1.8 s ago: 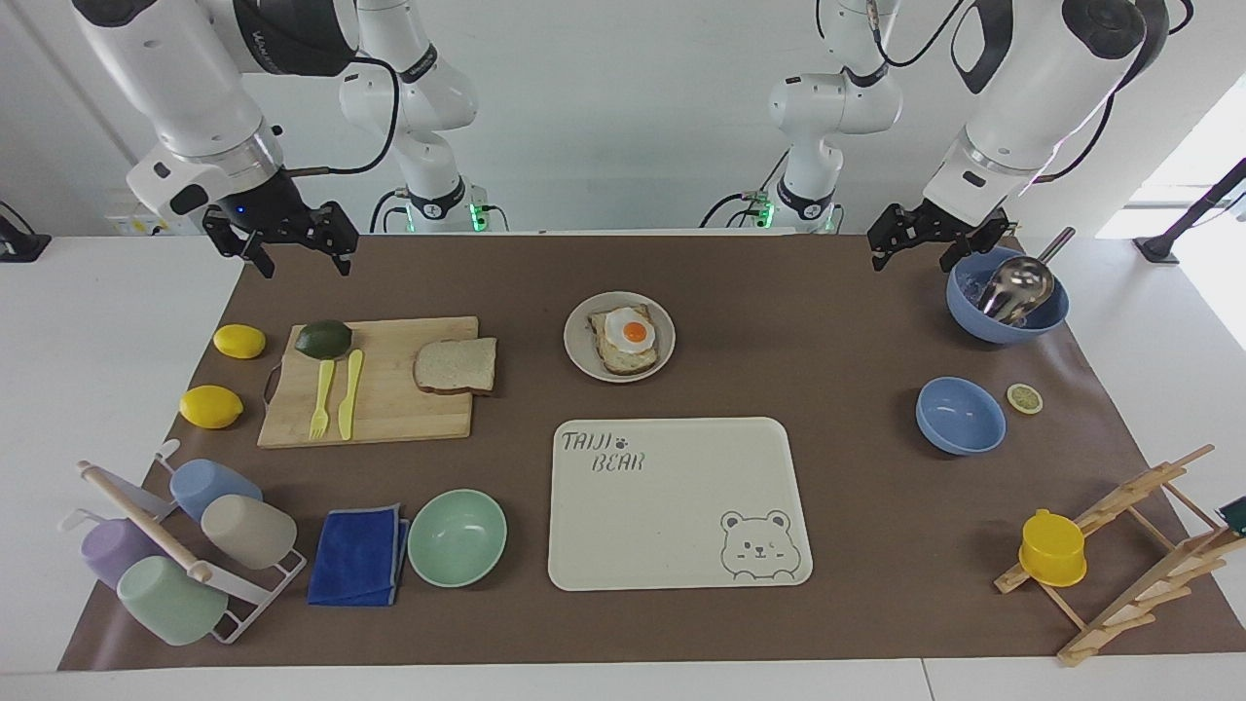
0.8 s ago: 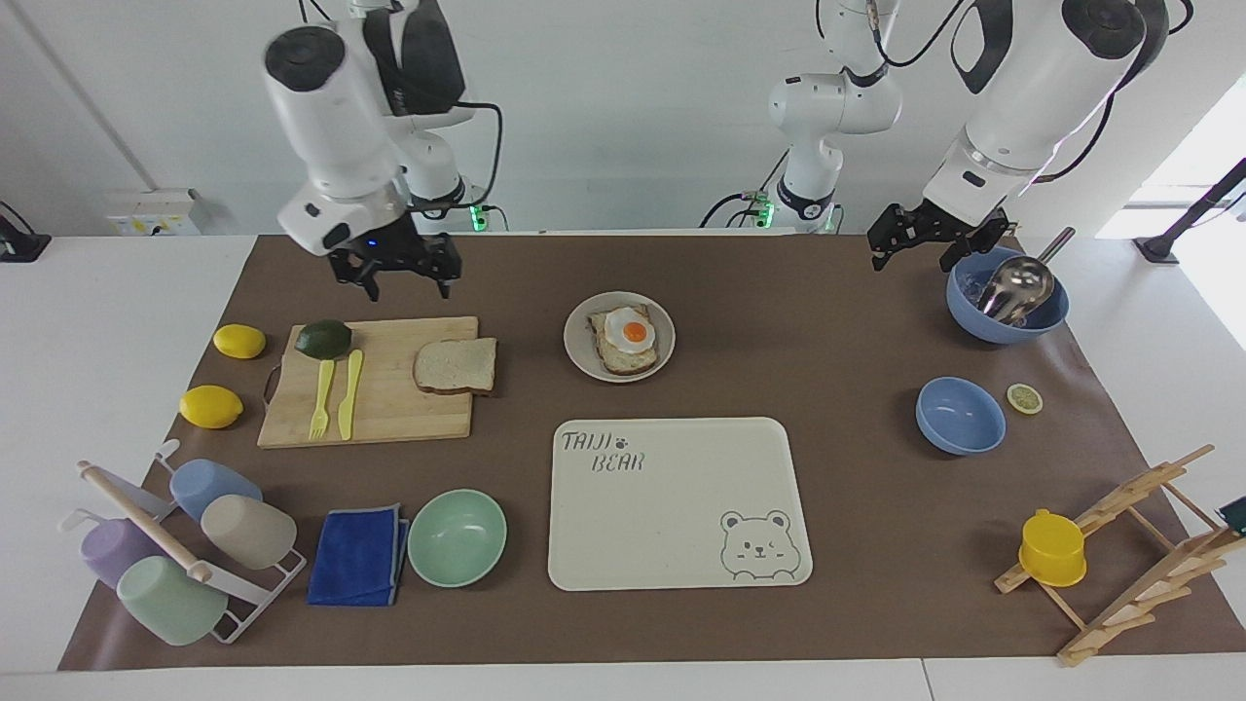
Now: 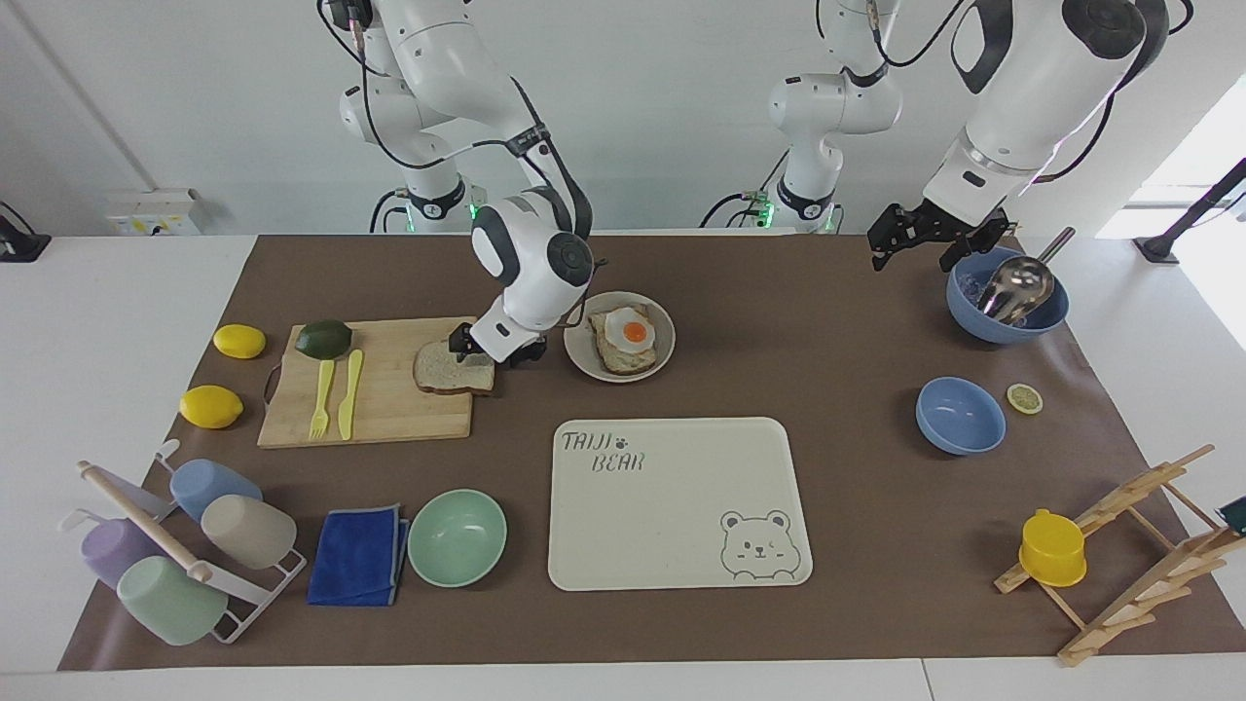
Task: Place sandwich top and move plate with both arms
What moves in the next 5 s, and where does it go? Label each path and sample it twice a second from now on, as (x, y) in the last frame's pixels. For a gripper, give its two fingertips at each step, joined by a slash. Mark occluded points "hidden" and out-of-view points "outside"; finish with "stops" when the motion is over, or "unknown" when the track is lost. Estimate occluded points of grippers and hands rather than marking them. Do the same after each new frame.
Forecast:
plain bread slice: (456, 364) (454, 365) (484, 359) (579, 340) (611, 337) (619, 333) stops
robot's left gripper: (882, 265)/(944, 265) (882, 265)/(944, 265) (882, 265)/(944, 265) (882, 265)/(944, 265) (882, 265)/(944, 265) (882, 265)/(944, 265) (882, 265)/(944, 265) (882, 265)/(944, 265) (879, 264)/(941, 265) (839, 274)/(899, 273) (726, 312)/(777, 311)
robot's right gripper: (460, 358)/(508, 363) (464, 359)/(494, 362) (496, 350)/(504, 351) (601, 314)/(606, 315) (624, 318)/(629, 319) (630, 315)/(637, 315) (632, 311)/(676, 310) (464, 309)/(530, 311) (315, 264)/(382, 269) (286, 270)/(353, 273) (290, 266)/(359, 266)

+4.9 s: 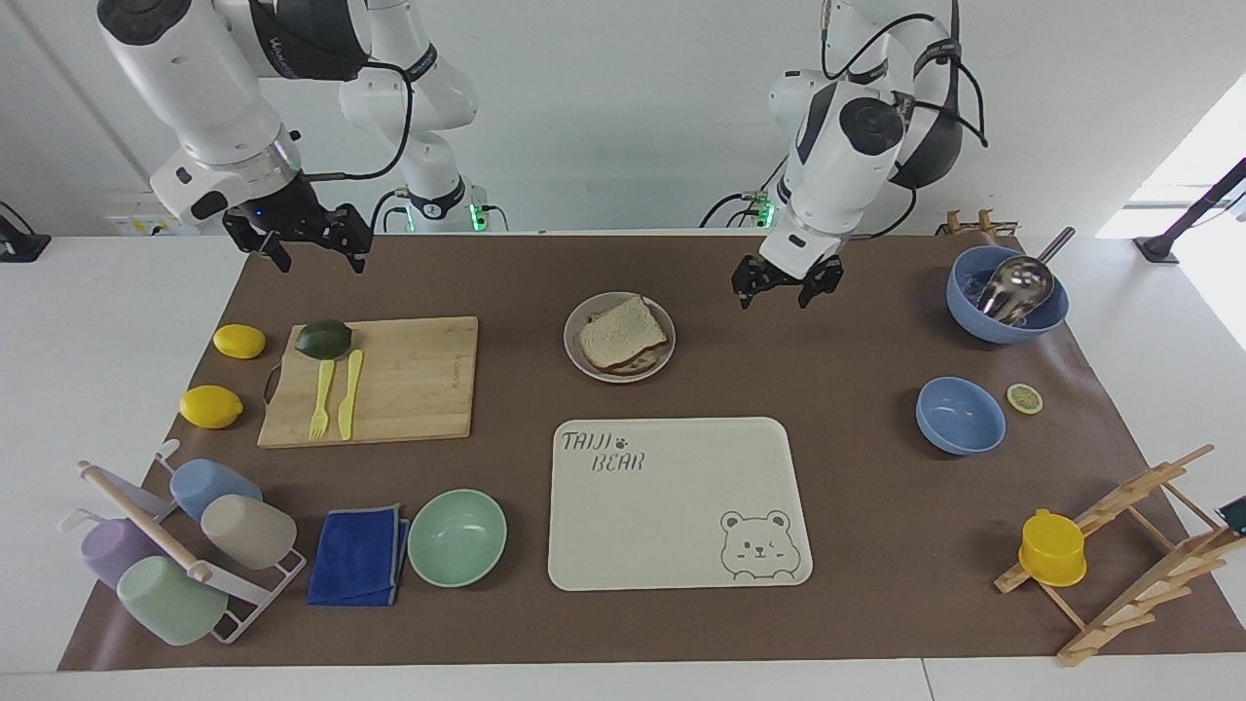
plain bread slice: (621, 333) (621, 333) (621, 333) (621, 333) (621, 333) (620, 333) (624, 337) (648, 370) (680, 434) (693, 495) (683, 499)
round beige plate: (619, 337) (619, 337) (619, 337) (619, 337) (619, 337) (619, 337) (625, 341) (650, 371) (682, 432) (697, 491) (689, 495)
bread slice with fried egg: (623, 339) (623, 339) (623, 339) (623, 339) (623, 339) (623, 339) (628, 343) (654, 375) (686, 438) (699, 497) (691, 501)
robot's left gripper: (743, 306)/(796, 305) (699, 320)/(744, 319) (671, 324)/(713, 324) (664, 325)/(696, 324) (661, 325)/(687, 324) (661, 327)/(671, 327) (665, 328)/(667, 328) (713, 353)/(715, 353) (746, 434)/(748, 434) (750, 470)/(752, 470) (744, 473)/(747, 472)

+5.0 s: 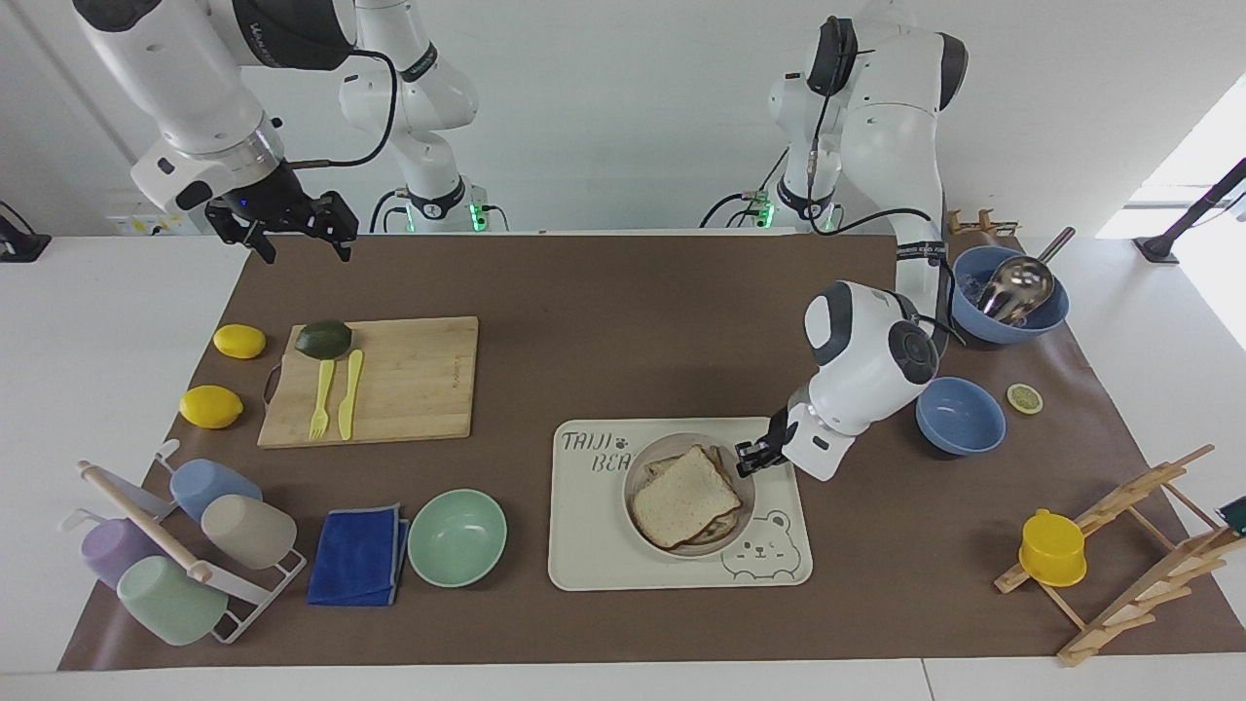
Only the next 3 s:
robot's left gripper: (744, 472)/(747, 472) (736, 475)/(768, 469) (785, 464)/(834, 456) (868, 393)/(924, 382) (895, 333)/(957, 323) (904, 282)/(964, 275) (900, 269)/(961, 264)

